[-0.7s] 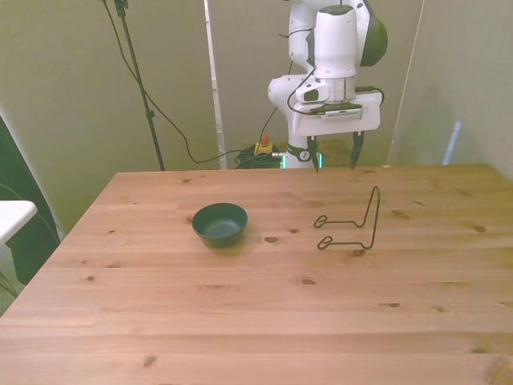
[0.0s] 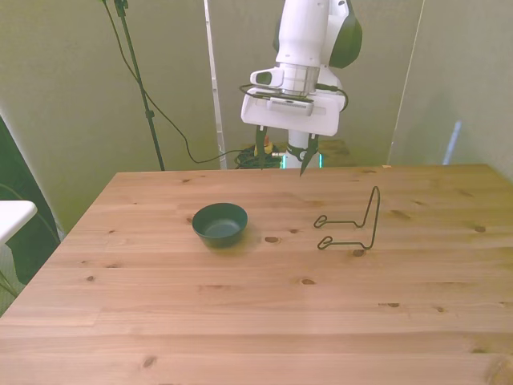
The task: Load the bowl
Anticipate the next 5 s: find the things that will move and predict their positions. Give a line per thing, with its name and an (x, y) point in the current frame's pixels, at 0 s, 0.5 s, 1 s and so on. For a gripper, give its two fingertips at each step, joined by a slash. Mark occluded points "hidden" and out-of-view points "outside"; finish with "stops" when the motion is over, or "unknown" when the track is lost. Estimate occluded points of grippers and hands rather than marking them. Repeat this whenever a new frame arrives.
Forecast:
dark green bowl: (220, 225) (220, 225) (220, 225) (220, 225) (220, 225) (220, 225) (221, 226) (264, 188) (303, 171) (339, 162) (335, 181)
gripper: (265, 166)/(300, 172) (234, 191)/(269, 199) (236, 214)/(271, 222) (230, 223)/(263, 232) (227, 224)/(259, 234) (237, 227)/(258, 233) (245, 230)/(250, 231) (280, 199)/(280, 199) (349, 139)/(349, 139) (358, 145)/(358, 145) (355, 164)/(355, 164)

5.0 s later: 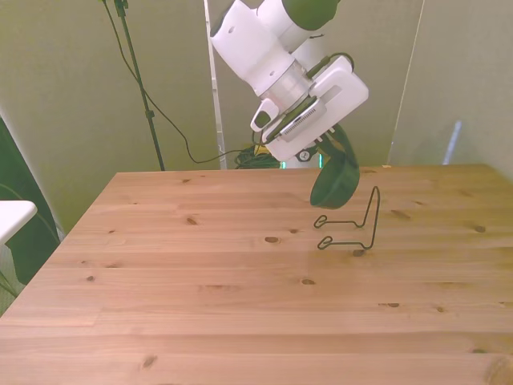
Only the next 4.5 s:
dark green bowl: (335, 181) (339, 188) (343, 195) (346, 201) (347, 207) (351, 208) (351, 207) (346, 215) stops
gripper: (355, 164)/(355, 164) (361, 170)/(361, 170) (366, 178)/(366, 178) (361, 190)/(361, 190) (365, 192)/(365, 192) (371, 195)/(371, 195) (370, 191)/(370, 191) (350, 198)/(350, 198) (354, 198)/(354, 198) (356, 210)/(369, 203)

